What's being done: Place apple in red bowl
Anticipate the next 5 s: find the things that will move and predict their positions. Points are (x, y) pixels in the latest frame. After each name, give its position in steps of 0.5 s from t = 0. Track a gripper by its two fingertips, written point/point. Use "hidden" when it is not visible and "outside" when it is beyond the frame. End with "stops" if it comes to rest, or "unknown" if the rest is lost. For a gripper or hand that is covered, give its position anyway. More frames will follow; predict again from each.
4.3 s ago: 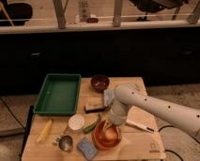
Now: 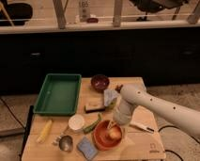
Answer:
red-yellow apple: (115, 133) (113, 135) (109, 132) (111, 133) (108, 134) stops
robot's right gripper: (121, 137)/(105, 128) (121, 137)/(100, 125) (120, 135)/(99, 124) (120, 134)/(100, 122) stops

